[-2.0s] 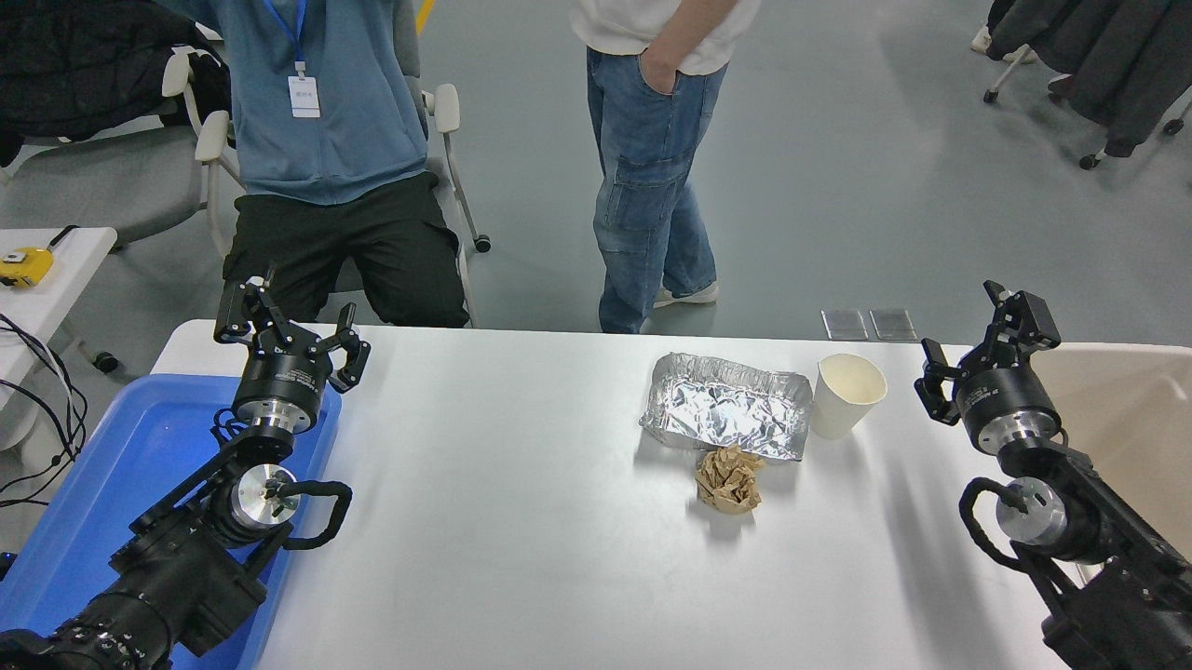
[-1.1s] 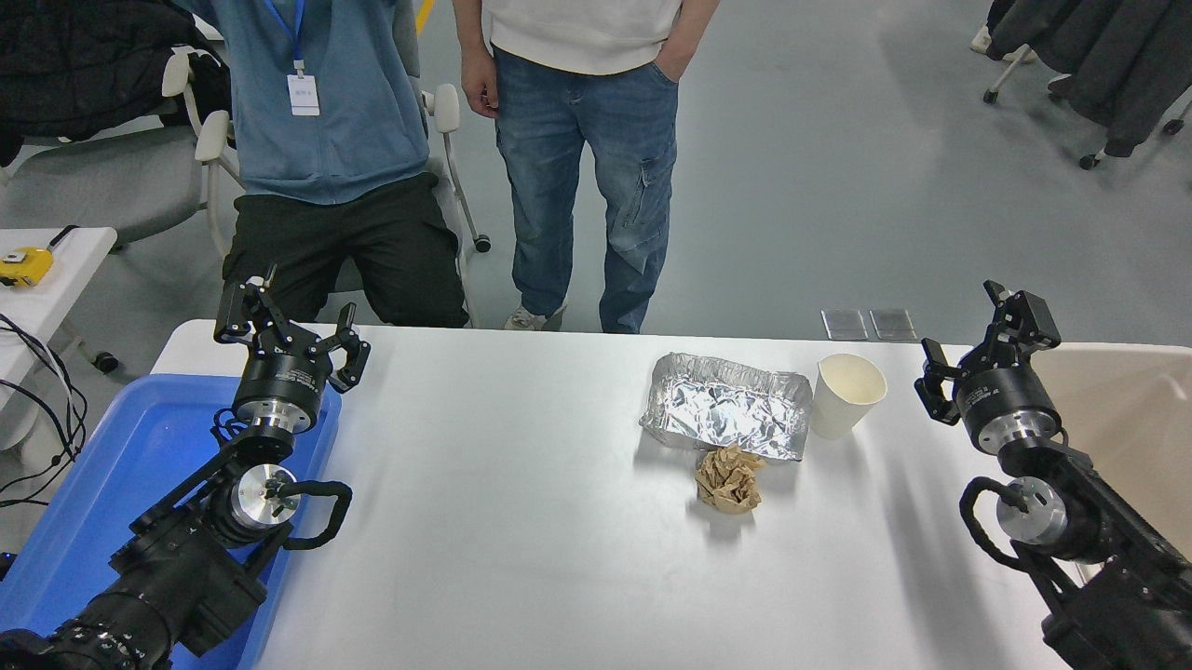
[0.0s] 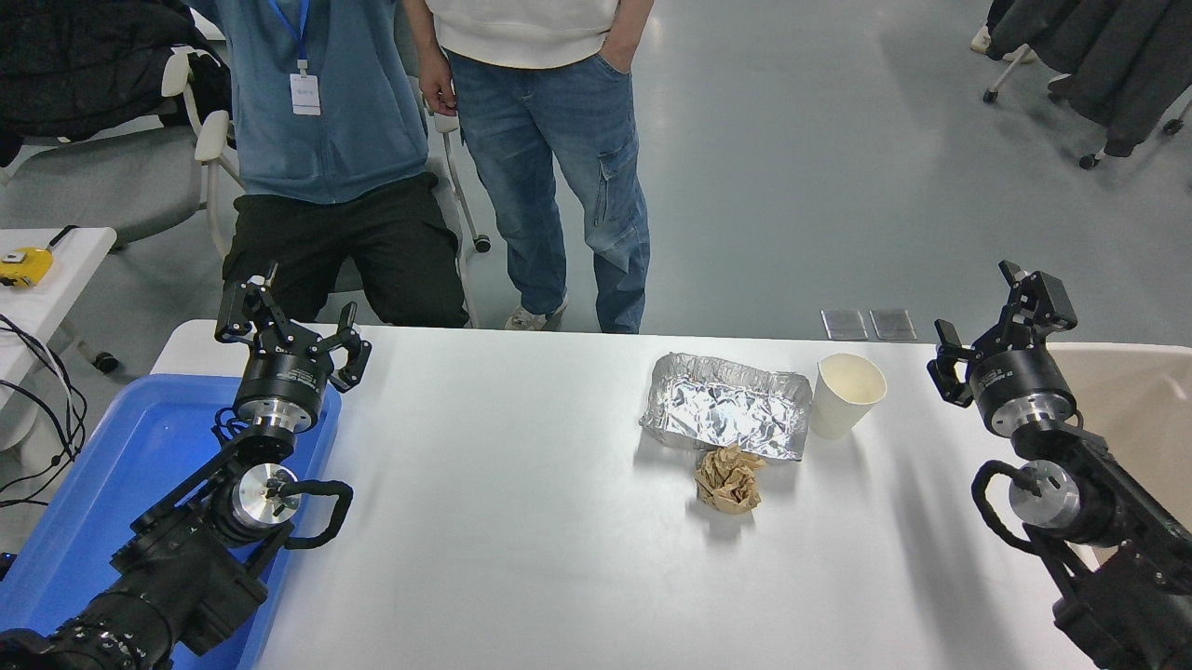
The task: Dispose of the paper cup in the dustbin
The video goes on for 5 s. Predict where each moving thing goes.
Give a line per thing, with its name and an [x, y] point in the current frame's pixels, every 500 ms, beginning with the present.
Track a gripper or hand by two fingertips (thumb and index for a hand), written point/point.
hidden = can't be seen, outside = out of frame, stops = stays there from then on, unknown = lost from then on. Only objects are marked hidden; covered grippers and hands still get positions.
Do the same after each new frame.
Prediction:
white paper cup: [846, 395] [846, 395] [846, 395] [846, 395] [846, 395] [846, 395] [846, 395] [845, 395] [844, 395] [833, 385] [849, 306]
standing person's left hand: [453, 106]/[447, 115] [436, 95]/[430, 106] [452, 99]/[447, 108] [472, 102]/[464, 112] [492, 113]/[485, 123] stops
standing person's right hand: [605, 65]/[611, 78] [594, 36]/[600, 51] [607, 34]/[613, 48] [638, 45]/[641, 60] [658, 59]/[661, 74] stops
robot's right gripper: [1008, 259]/[946, 312] [1009, 239]/[953, 298] [913, 219]/[909, 286] [847, 278]/[891, 316] [830, 336]/[892, 343] [850, 350]/[916, 350] [840, 374]/[904, 373] [848, 380]/[899, 379] [866, 378]/[866, 378] [857, 378]/[857, 378] [866, 307]/[866, 307]

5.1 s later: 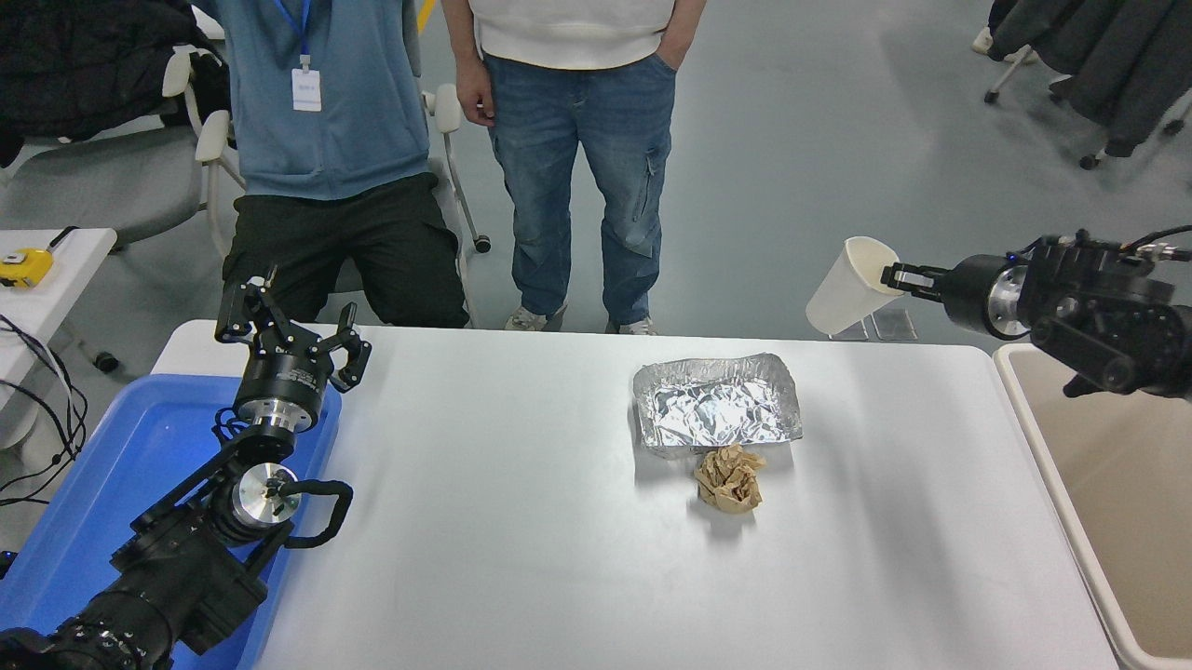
white paper cup: [853, 287] [911, 194] [996, 188] [1157, 244] hidden hidden [1186, 482] hidden hidden hidden hidden
standing person's left hand: [494, 117]/[486, 127] [492, 114]/[485, 124] [494, 117]/[486, 127] [495, 117]/[488, 127] [495, 117]/[488, 127] [495, 117]/[488, 127] [494, 117]/[487, 127] [493, 116]/[485, 126] [492, 114]/[484, 124] [511, 102]/[502, 117] [609, 78]/[601, 95]
standing person's right hand: [659, 65]/[663, 80] [658, 62]/[662, 77] [660, 65]/[663, 80] [661, 65]/[665, 80] [661, 65]/[665, 80] [661, 65]/[665, 80] [660, 65]/[664, 80] [659, 64]/[662, 79] [655, 61]/[661, 76] [621, 45]/[632, 61] [499, 15]/[499, 28]
bystander's hand: outside outside outside [10, 104]/[16, 113] [39, 140]/[50, 151] [45, 172]/[60, 181] [38, 171]/[67, 187] [33, 169]/[68, 190] [33, 166]/[61, 188] [27, 152]/[54, 176] [13, 121]/[33, 153]
robot's right gripper: [874, 284]/[874, 284] [930, 184]/[930, 184] [1001, 158]/[1001, 158] outside outside outside outside outside outside outside outside

